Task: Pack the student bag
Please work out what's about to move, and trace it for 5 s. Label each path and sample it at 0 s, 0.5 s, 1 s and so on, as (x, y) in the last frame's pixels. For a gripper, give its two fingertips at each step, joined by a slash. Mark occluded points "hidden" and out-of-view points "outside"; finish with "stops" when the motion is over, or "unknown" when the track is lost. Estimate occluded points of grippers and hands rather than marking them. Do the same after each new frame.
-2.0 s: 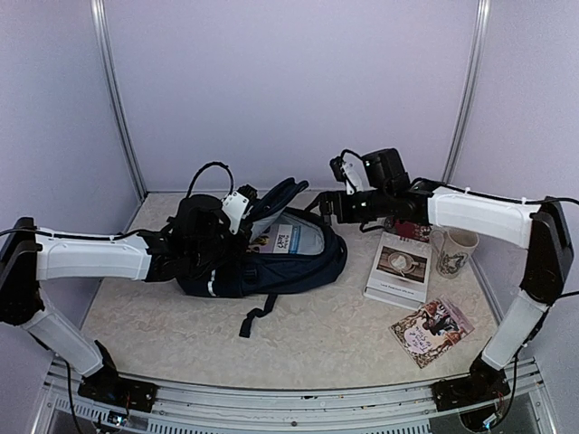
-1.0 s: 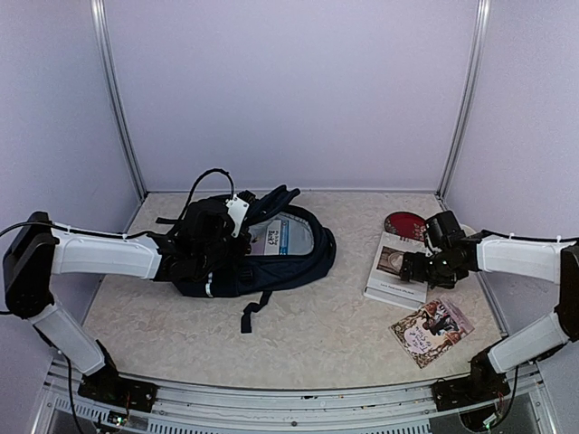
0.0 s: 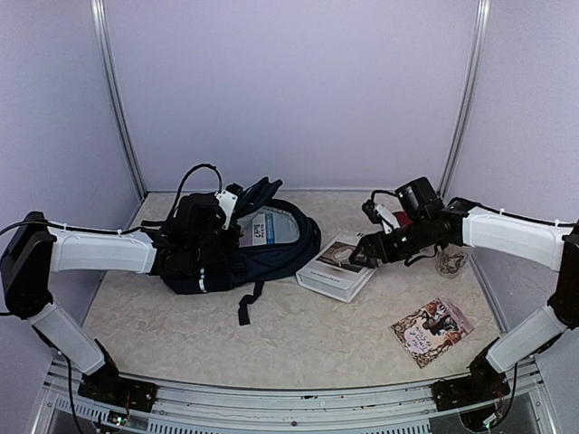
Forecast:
navy backpack: (239, 247) (235, 251) (233, 255) (235, 258) (238, 263) stops
white book with coffee photo: (339, 266) (340, 271) (339, 280) (325, 305) (326, 310) (314, 319) (309, 324) (316, 310) (323, 295) (331, 279) (336, 274)
white book with blue stripe: (249, 231) (246, 237) (244, 243) (249, 251) (258, 260) hidden (259, 269) stops
robot's left gripper: (232, 221)/(233, 222) (226, 224)/(227, 225) (227, 235)/(229, 236) (240, 249)/(242, 250) (256, 263)/(258, 264) (263, 271)/(264, 272) (261, 268)/(263, 269) (254, 261)/(256, 262) (253, 261)/(255, 262) (256, 268)/(258, 270) (258, 265)/(260, 267)
robot's right gripper: (352, 260)/(374, 256) (351, 230)/(371, 227) (355, 257)/(363, 255) (359, 290)/(366, 292) (356, 292)/(369, 294) (345, 290)/(346, 291) (340, 297)/(342, 298) (345, 284)/(345, 284) (357, 260)/(357, 260) (369, 230)/(369, 230) (363, 216)/(363, 216)

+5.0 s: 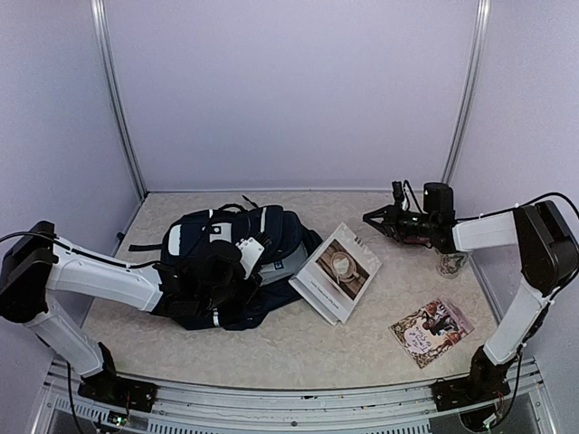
white book with coffee photo: (336, 273) (349, 283) (349, 283) (346, 279) (312, 253) (291, 245) (281, 246) (282, 245) (281, 257) stops
robot's left gripper: (258, 266)/(259, 267) (261, 261)/(263, 263) (261, 262)/(263, 263) (262, 262)/(263, 263) (259, 258)/(261, 259) stops
robot's right gripper: (364, 218)/(364, 218) (354, 207)/(357, 211) (362, 293)/(380, 297) (353, 311)/(363, 317) (326, 271)/(332, 277) (290, 255)/(299, 262) (288, 246)/(309, 251) (328, 191)/(340, 192) (316, 222)/(324, 223) (315, 267)/(320, 266) (299, 271)/(301, 269)

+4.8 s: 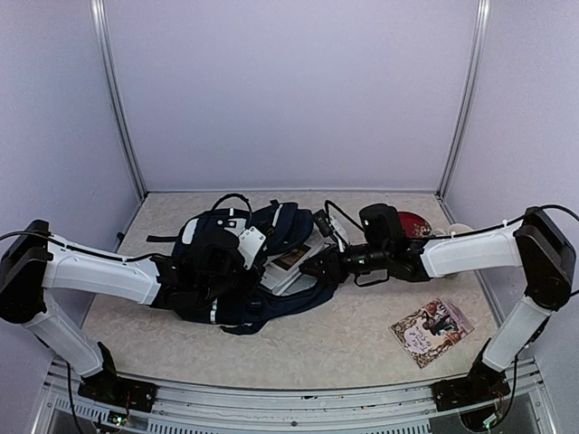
navy backpack: (249, 267) (247, 267) (239, 261) (234, 259) (237, 265) stops
white book with coffee photo: (285, 260) (279, 259) (258, 252) (246, 249) (255, 253) (263, 259) (256, 267) hidden hidden hidden hidden
robot's left gripper: (263, 257)/(264, 258) (261, 256)/(263, 258) (257, 249)/(259, 250) (254, 241)/(255, 242) (249, 251)/(251, 252) (250, 257)/(251, 259) (258, 257)/(259, 258) stops
robot's right gripper: (302, 267)/(306, 264) (287, 280)/(287, 280) (265, 258)/(265, 258) (264, 253)/(267, 253) (311, 204)/(319, 204) (283, 224)/(289, 224) (295, 263)/(297, 263) (263, 269)/(267, 268) (317, 247)/(350, 241) (395, 309)/(432, 311) (426, 308)/(455, 327)

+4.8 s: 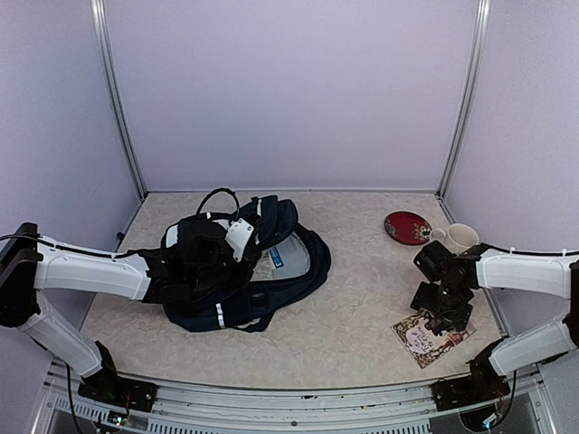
navy backpack: (241, 265) (241, 265) (241, 265) (240, 264) (240, 264) (236, 262) (232, 261) stops
pink illustrated paperback: (433, 332) (416, 321) (398, 310) (362, 310) (325, 310) (319, 303) (316, 296) (315, 295) (314, 296) (313, 295) (311, 292)
robot's left gripper: (257, 252)/(259, 254) (257, 252)/(259, 254) (256, 251)/(257, 252) (253, 247)/(254, 249) (253, 248)/(254, 249) (249, 247)/(250, 248) (246, 245)/(252, 248) (280, 248)/(293, 268) (286, 318)/(291, 330) (291, 316)/(295, 327) (291, 315)/(296, 327)
robot's right gripper: (420, 308)/(452, 323) (424, 310)/(452, 328) (384, 297)/(411, 303) (319, 298)/(342, 300) (347, 304)/(364, 315) (320, 271)/(332, 283) (347, 263)/(367, 270) (340, 274)/(356, 278) (334, 275)/(348, 278) (328, 269)/(338, 274) (323, 255)/(330, 258)

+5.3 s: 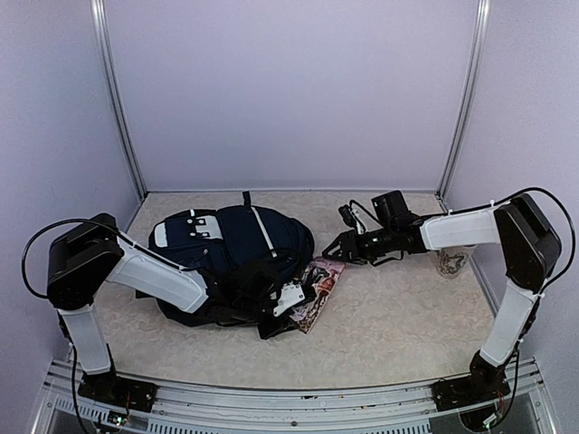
pink illustrated paperback: (310, 291) (313, 292) (317, 293) (316, 291) (307, 287) (298, 283) (291, 297) (285, 311) (281, 314) (280, 316) (288, 311)
robot's left gripper: (291, 314)/(296, 326) (289, 311)/(294, 323) (287, 308)/(292, 319) (286, 307)/(292, 319) (285, 308)/(290, 320) (287, 306)/(293, 320) (290, 291)/(302, 314) (288, 286)/(300, 303) (264, 281)/(273, 289) (241, 314)/(248, 319) (254, 313)/(261, 319)
robot's right gripper: (322, 256)/(331, 259) (329, 281)/(350, 280) (335, 286)/(365, 280) (335, 288)/(357, 286) (327, 262)/(341, 268) (312, 241)/(322, 248) (307, 251)/(316, 259) (305, 275)/(315, 284) (307, 279)/(323, 286) (313, 304)/(333, 309) (296, 298)/(313, 308)

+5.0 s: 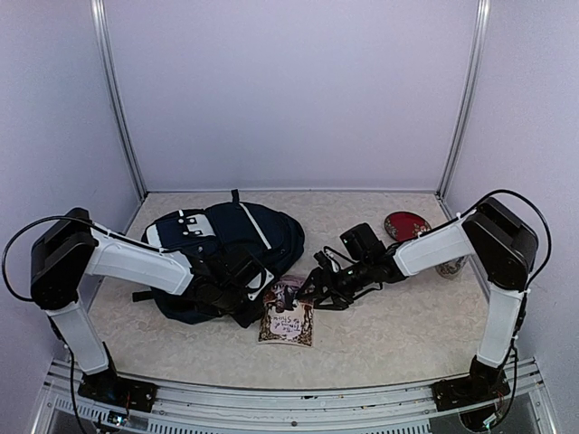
pink illustrated paperback: (289, 310) (304, 307) (301, 301) (311, 289) (328, 273) (332, 260) (322, 245) (317, 204) (319, 170) (329, 167) (345, 171)
robot's left gripper: (255, 313)/(262, 319) (263, 310)/(269, 316) (273, 305)/(279, 310) (272, 300)/(284, 312) (286, 239)/(295, 265) (298, 235)/(306, 263) (311, 254)/(312, 256) (294, 211)/(295, 212) (288, 180)/(289, 181) (290, 186)/(290, 189) (277, 191)/(306, 209)
robot's right gripper: (296, 297)/(312, 307) (291, 287)/(306, 300) (287, 288)/(294, 294) (309, 284)/(309, 284) (326, 263)/(326, 263) (323, 263)/(323, 262) (322, 257)/(322, 255) (340, 230)/(349, 194) (359, 221)/(350, 185) (351, 198)/(350, 198) (373, 178)/(373, 178)

